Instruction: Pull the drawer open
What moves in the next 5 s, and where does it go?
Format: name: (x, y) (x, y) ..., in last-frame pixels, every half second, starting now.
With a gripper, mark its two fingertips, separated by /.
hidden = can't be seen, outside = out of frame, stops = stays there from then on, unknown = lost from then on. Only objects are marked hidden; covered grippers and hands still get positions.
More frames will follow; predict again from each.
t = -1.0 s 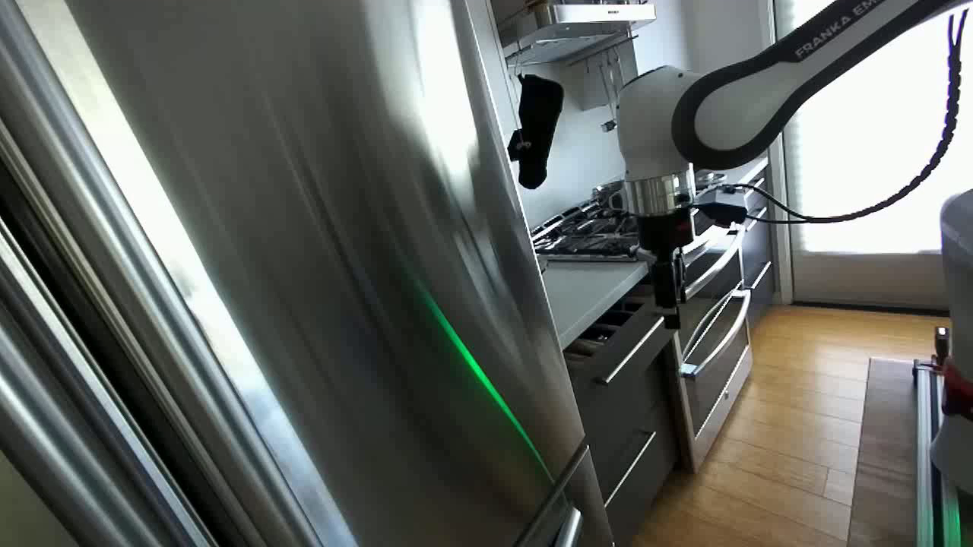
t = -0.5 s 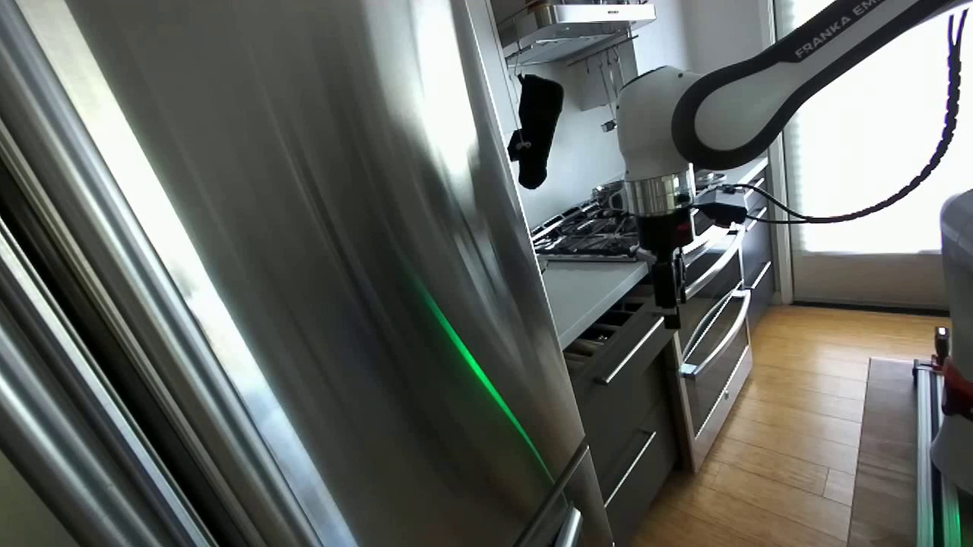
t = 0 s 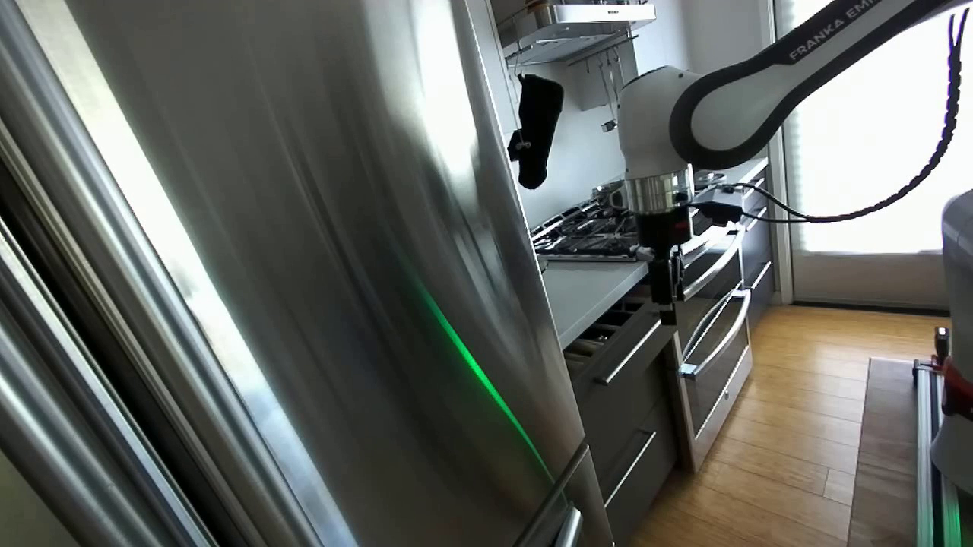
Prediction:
dark gray utensil drawer: (614, 354) (614, 354) (614, 354) (614, 354) (614, 354) (614, 354) (614, 354) (614, 354) (616, 355) (622, 359) (637, 369)
gripper: (675, 301)/(669, 324) (671, 279)/(661, 298) (652, 270)/(640, 290) (644, 283)/(631, 303) (642, 283)/(628, 303) (637, 288)/(622, 305) (633, 296)/(617, 314) (627, 308)/(613, 325) (627, 317)/(613, 335) (639, 321)/(625, 338) (671, 326)/(653, 344)

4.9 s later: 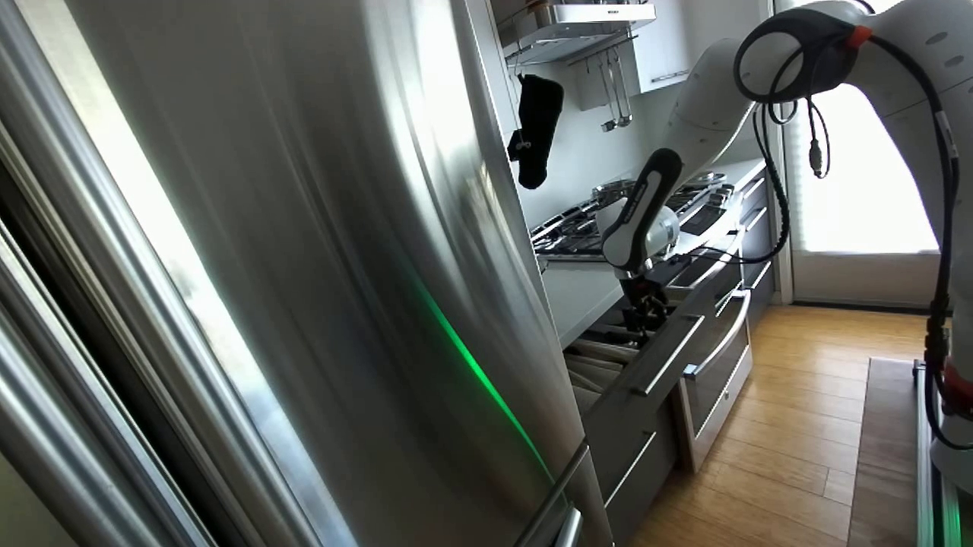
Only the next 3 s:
dark gray utensil drawer: (632, 366) (651, 378) (659, 382) (667, 386) stops
gripper: (662, 324)/(645, 342) (699, 330)/(680, 349) (733, 329)/(711, 351) (718, 320)/(693, 341) (685, 292)/(659, 309) (678, 278)/(648, 292) (680, 275)/(650, 287)

